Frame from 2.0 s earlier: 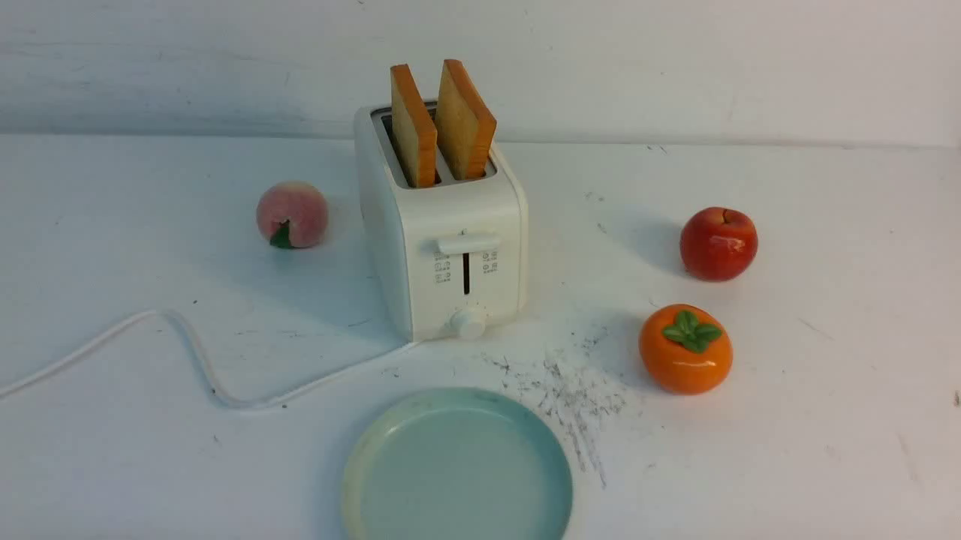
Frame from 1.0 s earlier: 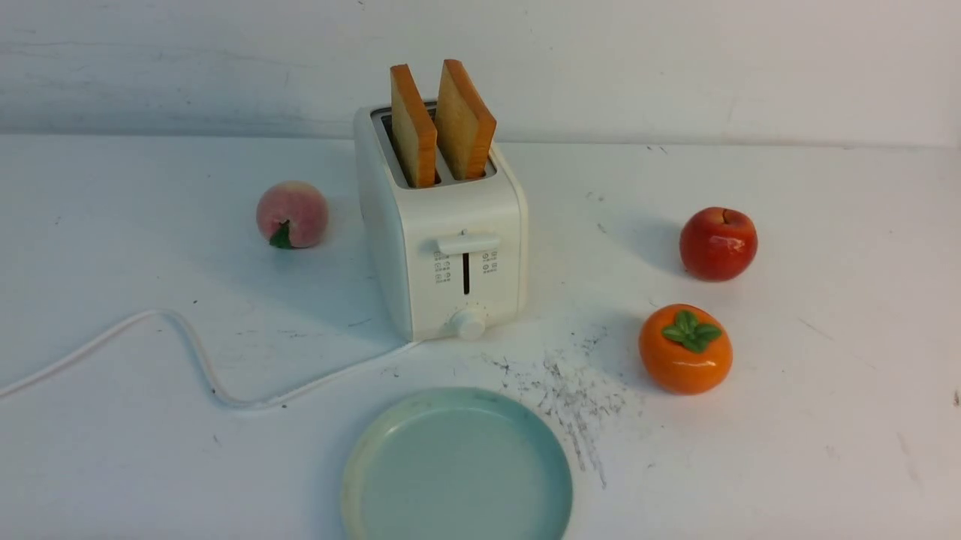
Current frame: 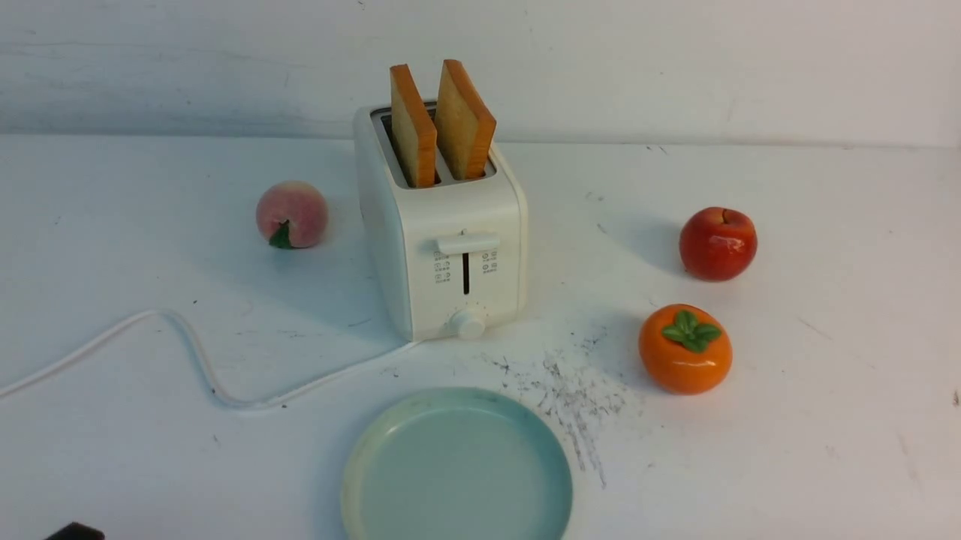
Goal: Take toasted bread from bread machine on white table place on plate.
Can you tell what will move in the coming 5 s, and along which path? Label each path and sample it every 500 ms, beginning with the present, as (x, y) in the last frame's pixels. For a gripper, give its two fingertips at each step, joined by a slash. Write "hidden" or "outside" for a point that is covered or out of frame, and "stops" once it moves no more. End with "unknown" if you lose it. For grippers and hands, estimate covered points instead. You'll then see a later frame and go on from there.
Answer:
toast slice: (466, 126) (466, 126) (466, 126) (466, 126) (466, 126) (465, 126) (464, 125) (466, 110) (485, 38) (565, 78) (554, 395)
robot's left gripper: outside (66, 525)/(40, 494) (74, 533)/(53, 502) (72, 532)/(52, 502) outside/(75, 516) outside outside outside outside stops
robot's right gripper: outside outside outside outside (747, 259)/(749, 258) (574, 78)/(589, 76) (461, 109)/(511, 103) (470, 121)/(506, 116) (491, 70)/(501, 68) outside (574, 358)/(583, 355)

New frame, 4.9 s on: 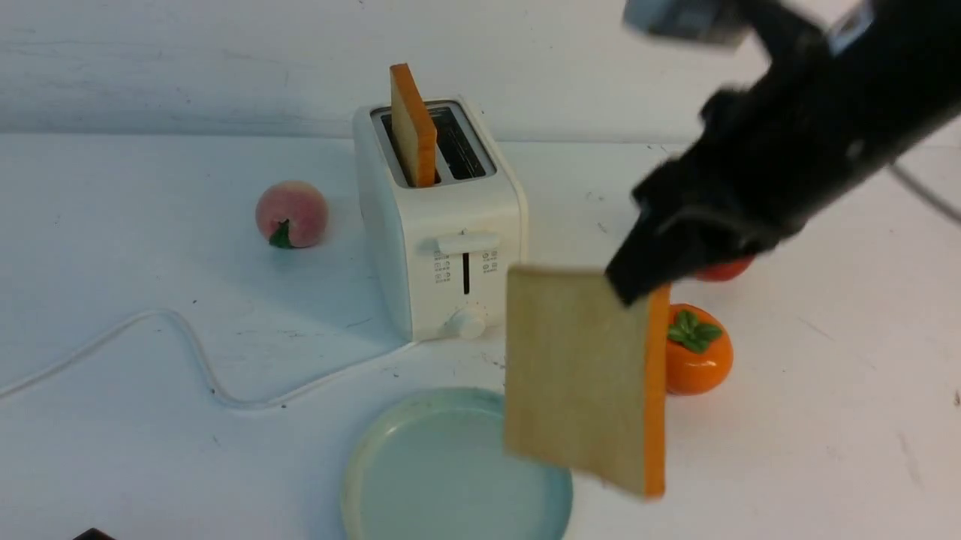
toast slice: (586, 380) (428, 459) (447, 486) stops
robot's left gripper: outside outside outside/(100, 538) (29, 477)/(19, 460) (13, 238)/(13, 238) (317, 157)/(317, 157) (444, 64)/(447, 63) (390, 66)/(441, 57) (383, 89)/(435, 84) (364, 89)/(415, 87) (364, 97)/(415, 96)
robot's right gripper: (616, 275)/(626, 272) (469, 395)/(477, 394) (487, 425)/(529, 404) (726, 197)/(739, 190) outside outside outside outside stops

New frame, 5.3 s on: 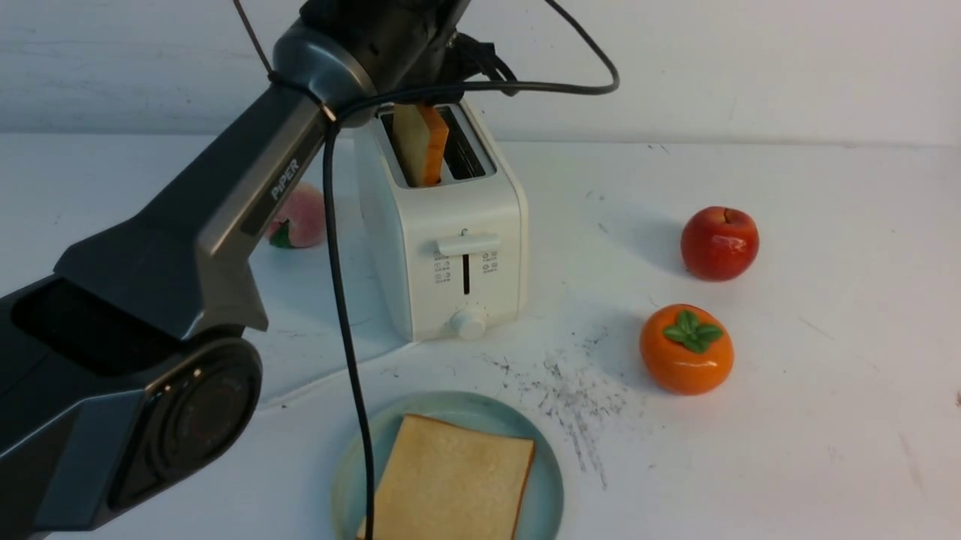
toast slice: (419, 132) (417, 131) (416, 131) (416, 132) (401, 63) (311, 363) (372, 391) (432, 420) (413, 437) (429, 456) (447, 465)
robot's left gripper: (372, 109)/(421, 102) (369, 99)/(419, 91) (390, 108)/(439, 97) (405, 142)/(429, 138) outside (311, 309)/(331, 307) (342, 346)/(361, 347) (415, 367)/(431, 370) (398, 382)/(412, 389) (430, 404)/(471, 425) (459, 411)/(533, 430)

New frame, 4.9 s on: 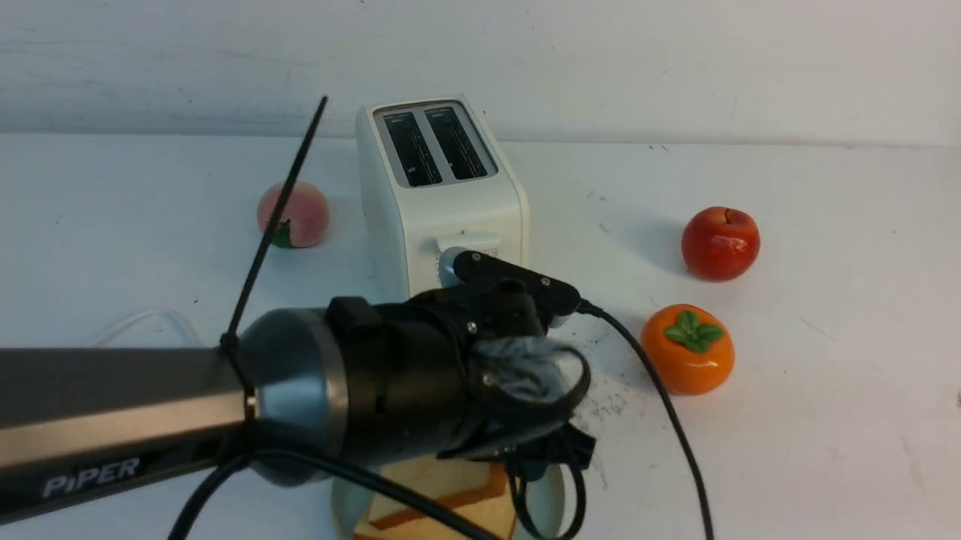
toast slice: (438, 463) (459, 468) stops
robot's left gripper: (442, 415)/(505, 438) (499, 343)/(567, 357) (552, 292)/(552, 292) (556, 298)/(556, 298) (554, 300)/(554, 300) (561, 293)/(561, 294) (552, 301)/(553, 301) (459, 170)/(461, 171) (179, 100)/(183, 101) outside (98, 451)/(101, 453)
robot's right gripper: outside outside outside (941, 433)/(942, 433) (941, 434)/(943, 433) outside outside outside stops

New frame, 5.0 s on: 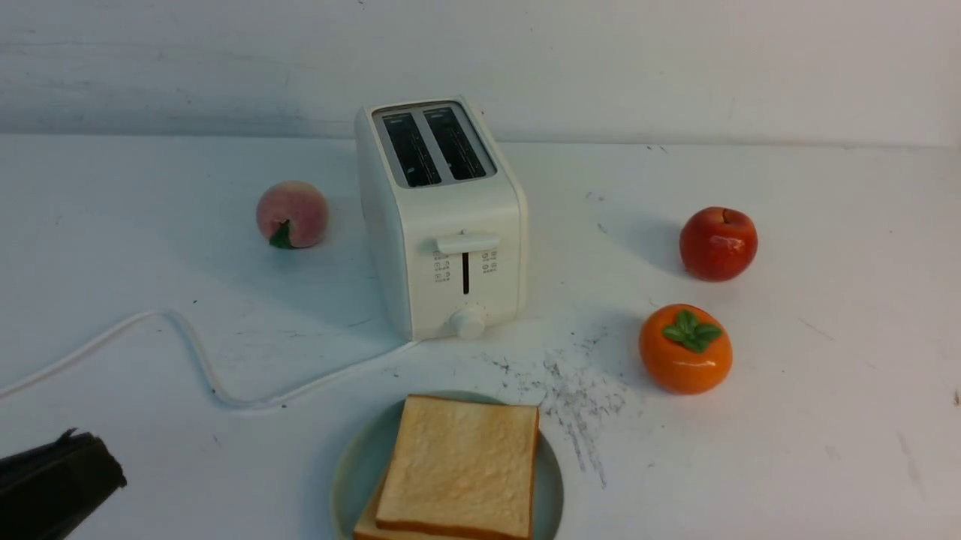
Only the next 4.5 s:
robot's left gripper: (107, 458)/(110, 460) (135, 512)/(139, 514) outside (12, 538)/(22, 537) outside outside outside stops

